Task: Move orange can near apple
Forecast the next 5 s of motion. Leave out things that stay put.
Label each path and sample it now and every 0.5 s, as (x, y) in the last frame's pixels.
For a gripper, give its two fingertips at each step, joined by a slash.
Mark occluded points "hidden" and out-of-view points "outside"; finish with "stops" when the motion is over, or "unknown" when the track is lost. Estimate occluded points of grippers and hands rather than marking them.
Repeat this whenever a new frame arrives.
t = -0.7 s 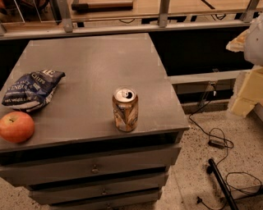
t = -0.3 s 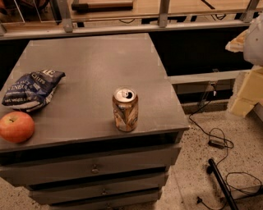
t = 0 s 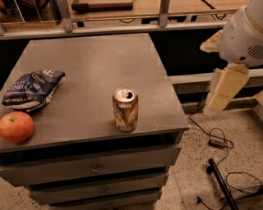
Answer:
orange soda can: (125, 110) (125, 110) (125, 110) (125, 110) (125, 110) (125, 111) (125, 112) (116, 107) (95, 92) (74, 94) (63, 100)
robot gripper with yellow fingers: (210, 112)/(201, 48) (152, 118)/(135, 57) (135, 122)/(115, 63) (137, 127)/(116, 69) (139, 132)/(118, 74) (133, 124)/(119, 81) (127, 116)/(119, 87) (118, 110)/(109, 82) (97, 94)/(85, 69) (75, 94)/(63, 72) (64, 99)/(52, 78)

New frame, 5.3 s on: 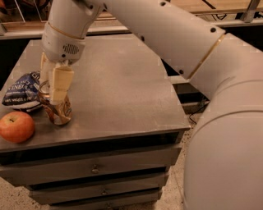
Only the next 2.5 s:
orange soda can: (55, 103) (51, 101) (46, 99) (48, 103) stops
robot gripper with yellow fingers: (56, 102)/(44, 81) (50, 101)/(38, 80) (44, 100)/(33, 80) (53, 108)/(34, 69) (64, 110)/(40, 63) (89, 111)/(64, 53)

